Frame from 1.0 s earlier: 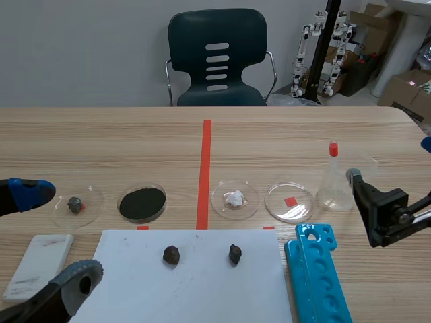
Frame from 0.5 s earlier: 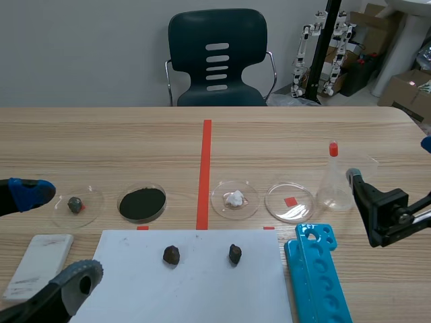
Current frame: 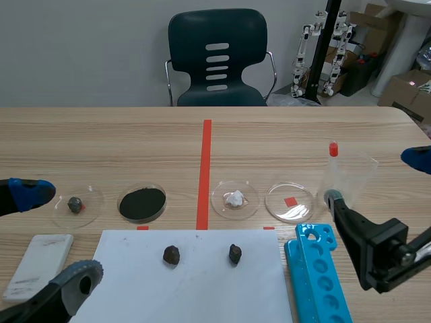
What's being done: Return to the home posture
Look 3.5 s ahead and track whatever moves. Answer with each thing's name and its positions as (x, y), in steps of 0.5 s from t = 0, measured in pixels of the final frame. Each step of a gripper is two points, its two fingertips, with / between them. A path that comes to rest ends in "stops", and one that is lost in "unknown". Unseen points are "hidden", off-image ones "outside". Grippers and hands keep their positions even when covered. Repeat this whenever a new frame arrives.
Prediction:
right gripper: (403, 156)/(329, 194) (366, 197)/(300, 260) (358, 206)/(296, 287) (354, 200)/(294, 287) stops

